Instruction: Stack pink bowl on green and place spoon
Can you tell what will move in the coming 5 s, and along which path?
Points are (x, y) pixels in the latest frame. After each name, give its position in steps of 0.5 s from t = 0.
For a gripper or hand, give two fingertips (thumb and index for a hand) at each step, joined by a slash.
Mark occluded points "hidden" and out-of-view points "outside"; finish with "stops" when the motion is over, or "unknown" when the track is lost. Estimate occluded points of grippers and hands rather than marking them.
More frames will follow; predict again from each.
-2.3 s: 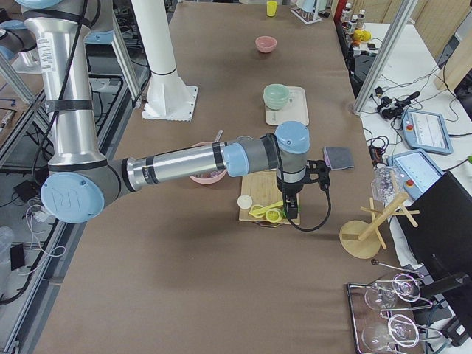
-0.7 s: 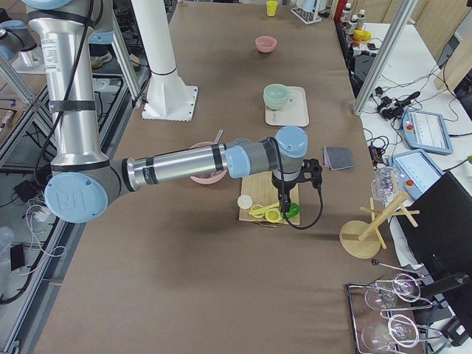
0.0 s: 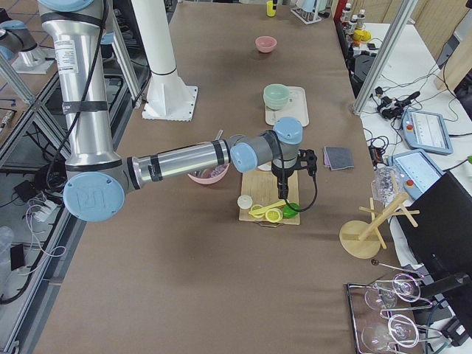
small pink bowl: (265, 44) (265, 44) (265, 44) (265, 44) (276, 51) (284, 58) (280, 77) (279, 82) (278, 86) stops
human hand: outside outside outside outside outside outside outside outside outside (97, 96)/(101, 99) (86, 115)/(91, 117)
robot's left gripper: (274, 4)/(273, 10) (269, 23)/(268, 30) (267, 33)/(265, 38) (265, 38)/(264, 41) (271, 42)/(271, 43) (282, 54)/(282, 54) (277, 71)/(277, 72) (274, 81)/(274, 81) (277, 77)/(278, 80) (277, 72)/(279, 78) (276, 65)/(277, 71)
robot's right gripper: (279, 176)/(281, 197) (274, 174)/(277, 193) (273, 172)/(276, 189) (272, 170)/(275, 186) (274, 165)/(276, 179) (272, 161)/(274, 173) (273, 163)/(274, 174) (275, 163)/(277, 174) (276, 166)/(278, 177) (275, 170)/(276, 174) (280, 162)/(280, 163)

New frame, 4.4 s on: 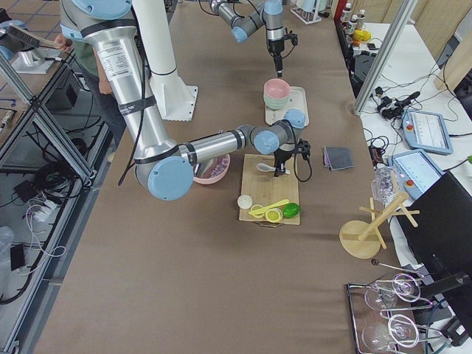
white spoon: (271, 168) hidden hidden hidden hidden (282, 93) stops
human hand: (100, 91)/(104, 94) (89, 110)/(94, 112) (78, 128)/(83, 130) (69, 142)/(75, 144) (67, 142)/(73, 144) (65, 142)/(70, 144) (58, 146)/(64, 147) (50, 149)/(56, 151) (45, 152)/(51, 153) outside outside
robot's left gripper: (277, 72)/(279, 78) (276, 68)/(278, 74) (274, 52)/(273, 59) (274, 39)/(271, 46) (274, 36)/(271, 43) (275, 34)/(272, 41) (278, 23)/(276, 30) (277, 16)/(276, 23) (274, 5)/(270, 12) outside/(265, 5) outside/(266, 4)
robot's right gripper: (276, 169)/(276, 177) (277, 166)/(278, 168) (289, 133)/(288, 134) (289, 97)/(288, 98) (290, 88)/(289, 89) (290, 84)/(286, 94) (305, 109)/(299, 126) (306, 164)/(305, 184) (298, 212)/(304, 235) (295, 221)/(302, 245) (291, 224)/(298, 248)

